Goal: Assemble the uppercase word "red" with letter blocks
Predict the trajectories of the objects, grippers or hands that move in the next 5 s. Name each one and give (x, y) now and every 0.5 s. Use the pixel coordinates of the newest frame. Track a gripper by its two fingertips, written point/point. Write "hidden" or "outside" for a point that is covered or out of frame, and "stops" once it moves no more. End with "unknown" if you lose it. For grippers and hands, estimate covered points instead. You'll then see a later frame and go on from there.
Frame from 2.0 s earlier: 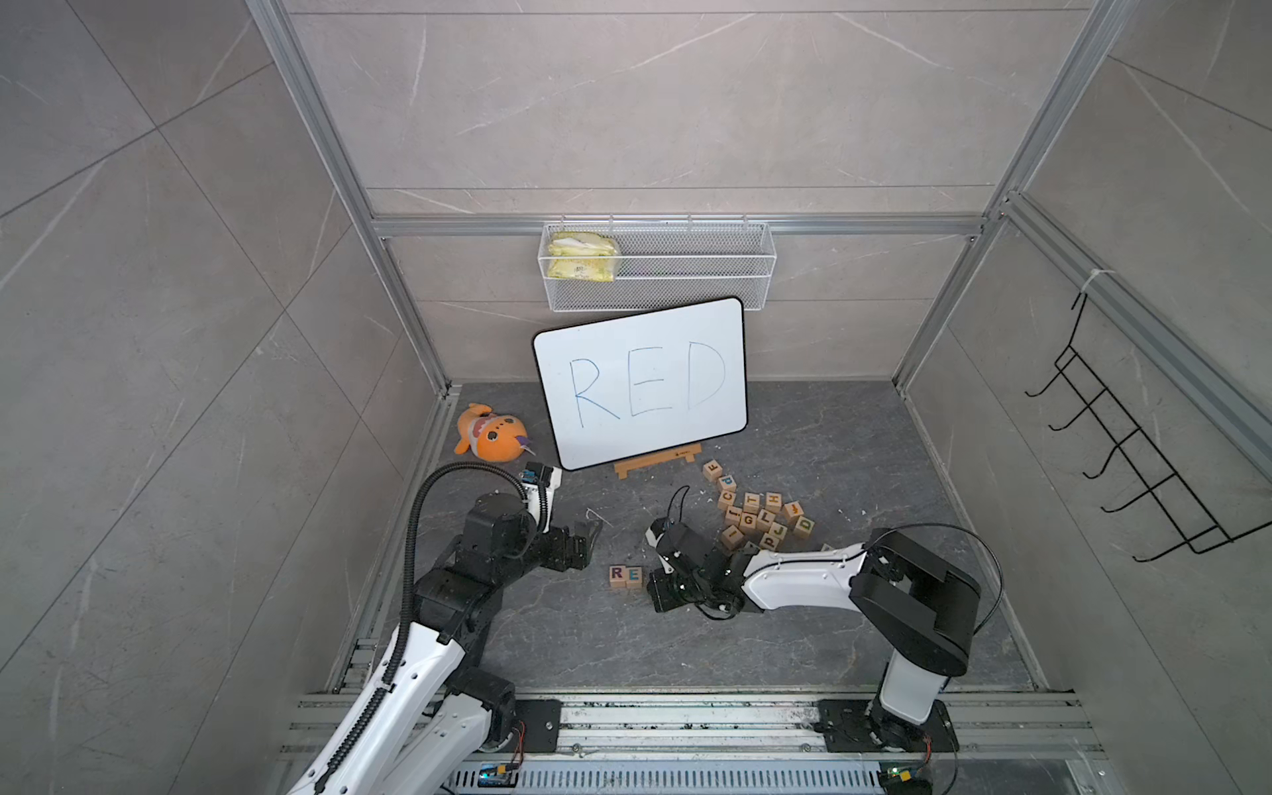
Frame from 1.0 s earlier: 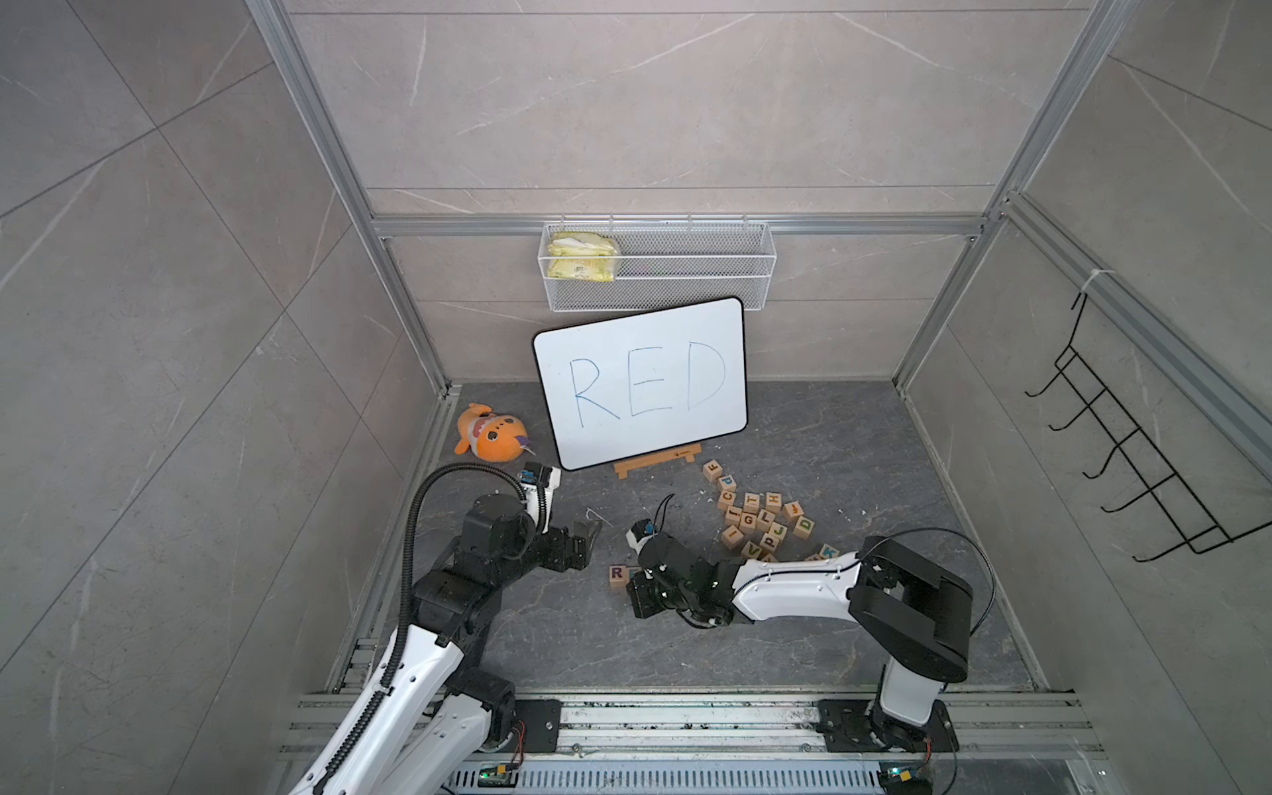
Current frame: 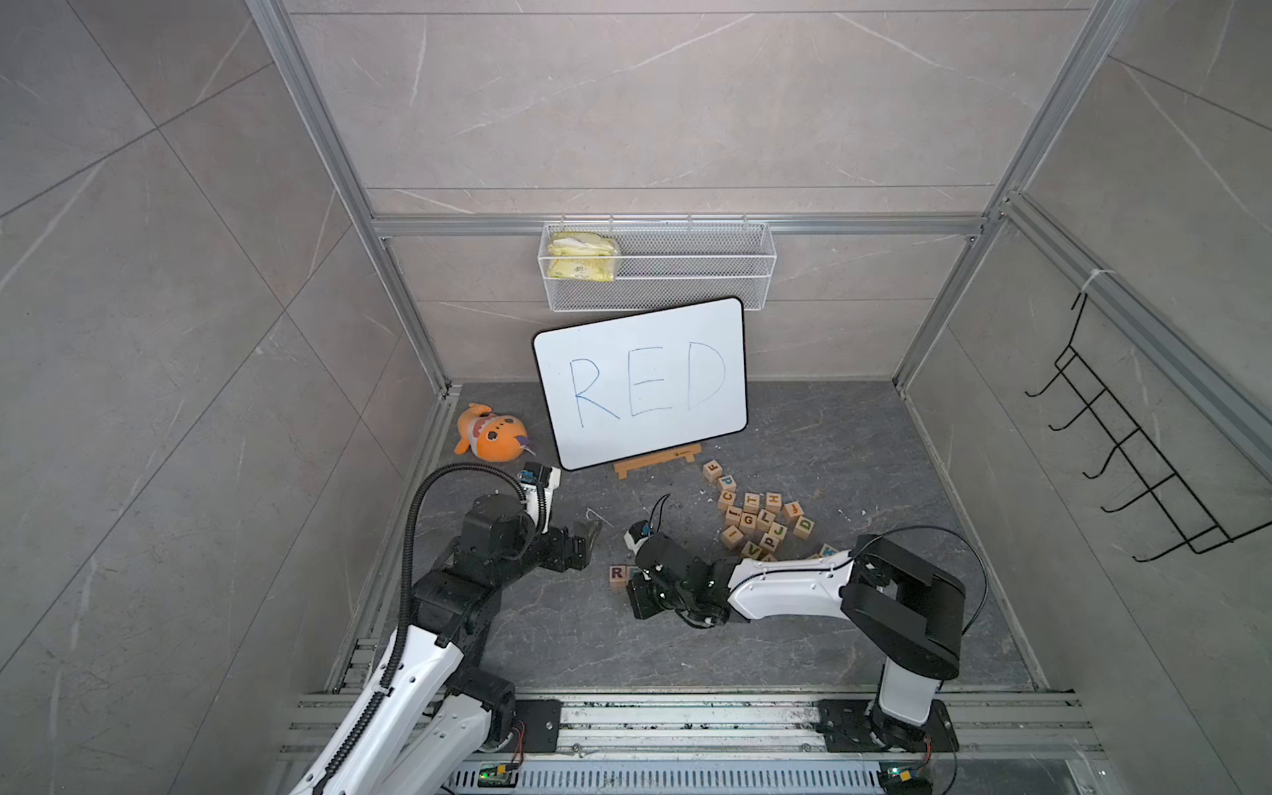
robot's left gripper: (552, 514)/(600, 524) (552, 514)/(600, 524) (552, 514)/(600, 524) (552, 514)/(600, 524) (552, 514)/(600, 524) (590, 524)/(630, 540) stops
robot's right gripper: (627, 590)/(629, 589) (638, 586)/(640, 585) (648, 578)/(649, 578) (644, 577)/(645, 577) (653, 570)/(654, 570) (762, 530)/(768, 530) (811, 536)/(830, 538) (792, 497)/(816, 494) (741, 511)/(766, 470) (793, 529)/(808, 499) (803, 542)/(814, 518)

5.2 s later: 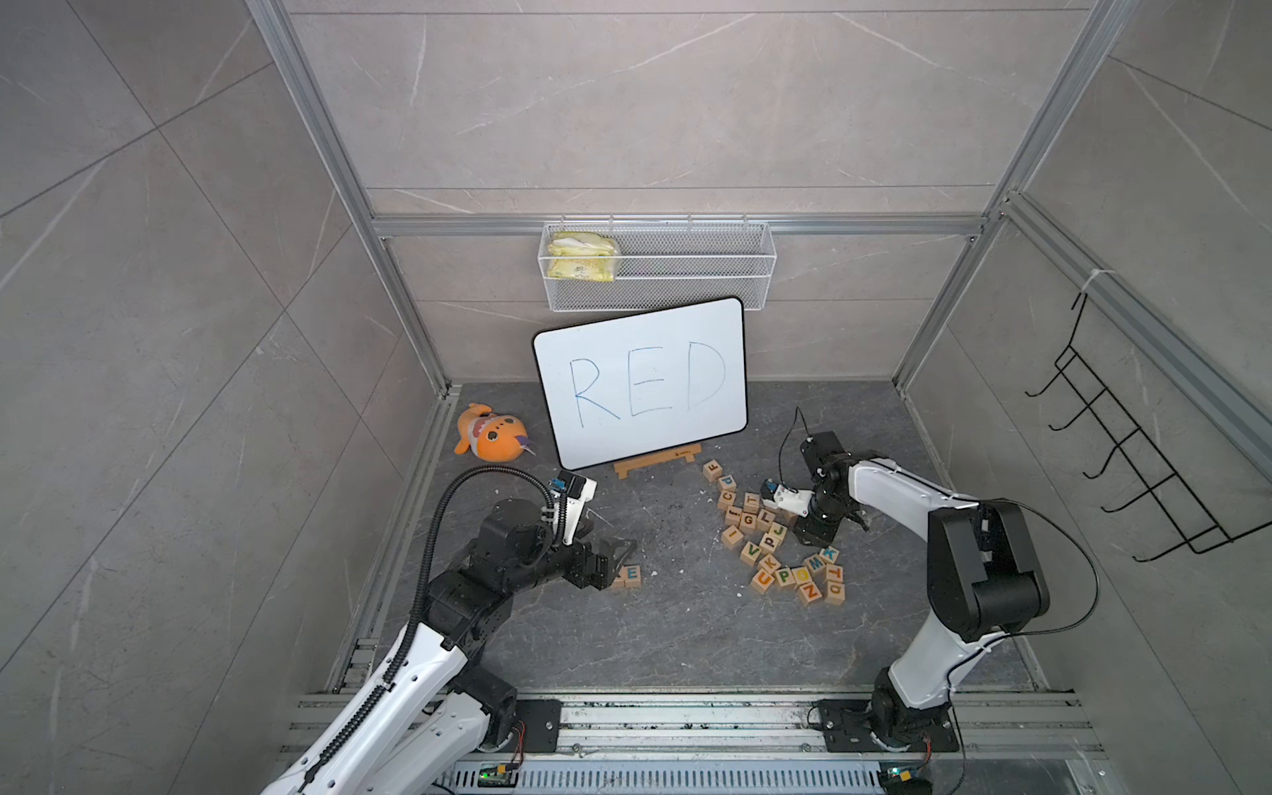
wooden letter D block: hidden hidden hidden hidden (765, 493) hidden hidden hidden (660, 570) stops
robot's right gripper: (804, 544)/(812, 523) (803, 542)/(811, 522) (801, 538)/(808, 522) (799, 505)/(806, 494) (744, 523)/(755, 515) (676, 577)/(690, 571) (658, 575)/(673, 571) (649, 572)/(671, 567) (759, 513)/(815, 526) (725, 543)/(773, 546) (679, 573)/(684, 572)

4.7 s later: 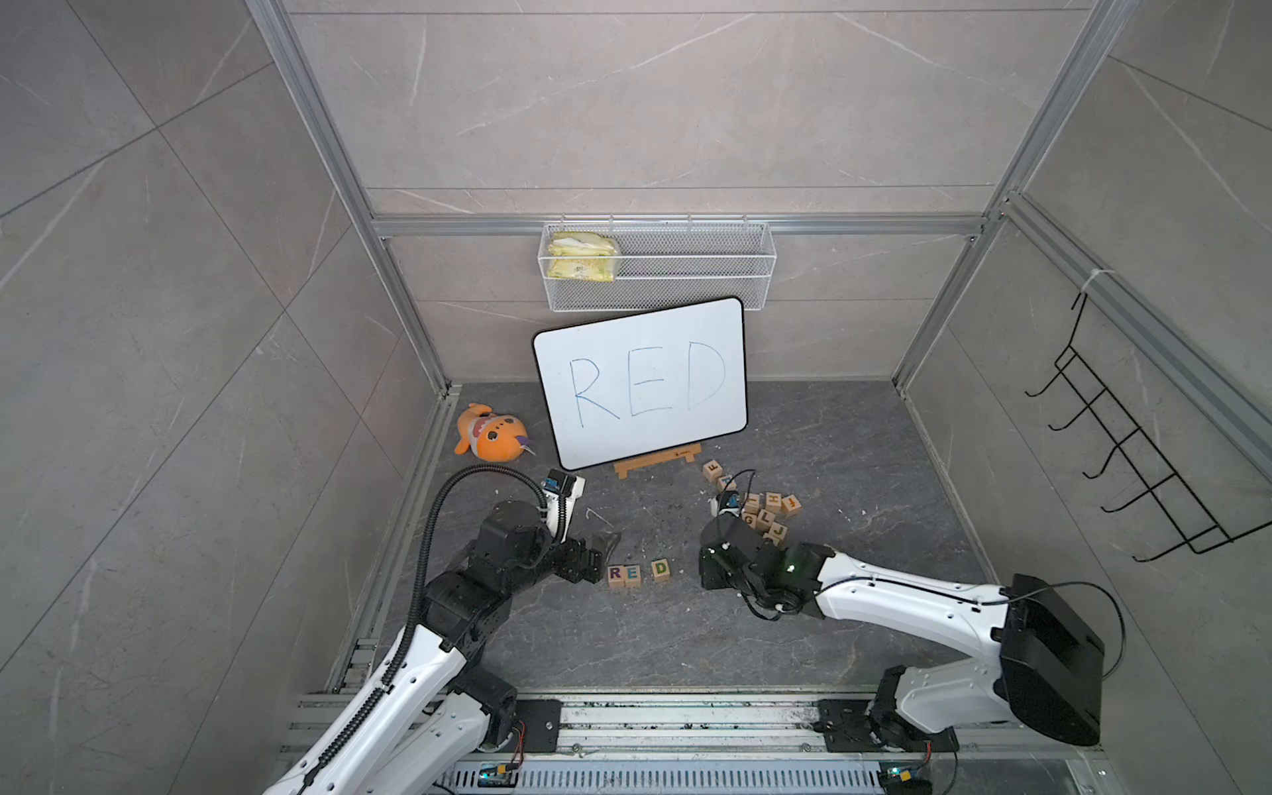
robot's right gripper: (700, 556)/(714, 554) (677, 571)/(681, 571) (675, 567)/(677, 566) (665, 569)/(667, 569) (661, 565)/(665, 564) (657, 571)/(661, 570) stops

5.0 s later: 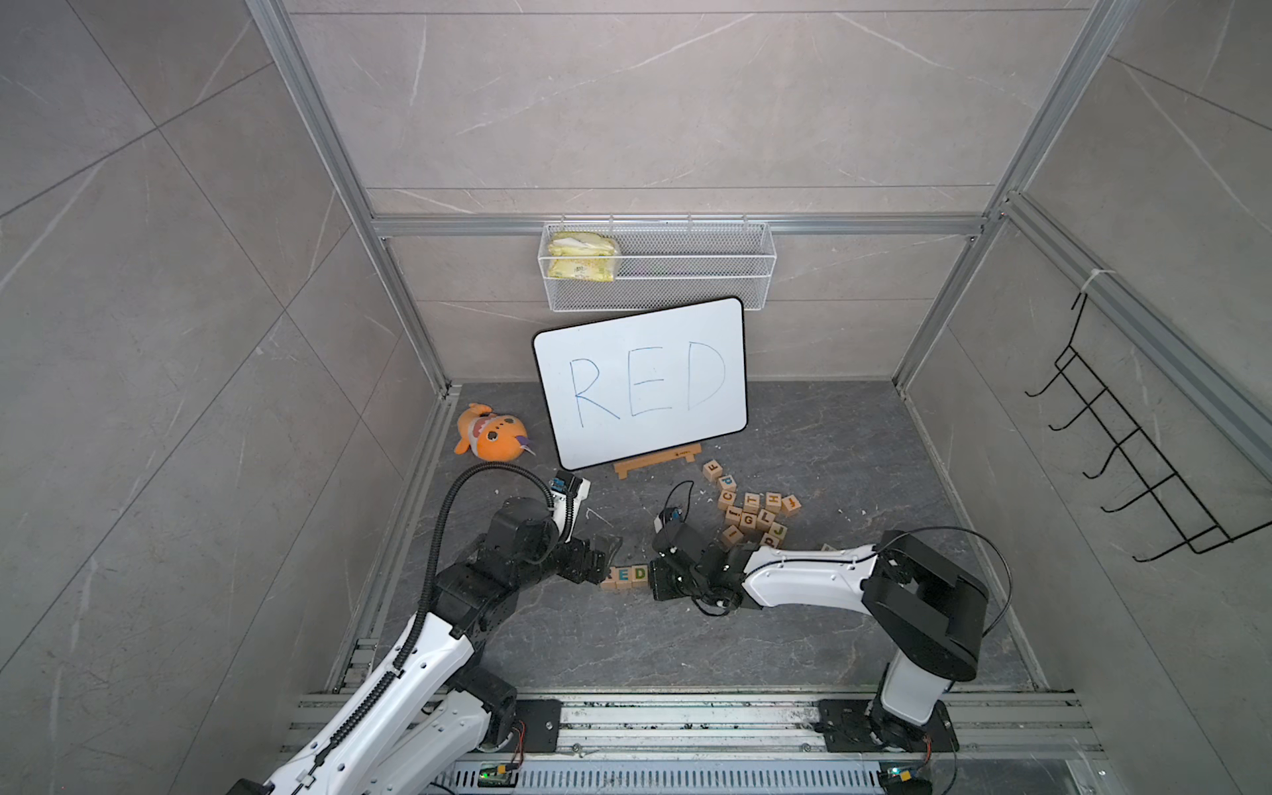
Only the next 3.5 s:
robot's left gripper: (575, 524)/(621, 542) (573, 521)/(619, 540) (574, 524)/(620, 542) (574, 517)/(619, 542) (498, 485)/(555, 485) (458, 528)/(510, 517) (467, 507)/(517, 497) (469, 505)/(519, 496)
robot's right gripper: (650, 576)/(656, 575) (712, 540)/(719, 538) (737, 533)/(785, 513) (785, 464)/(841, 456) (846, 463)/(899, 476) (814, 491)/(864, 496) (800, 494)/(848, 493) (800, 492)/(848, 491)

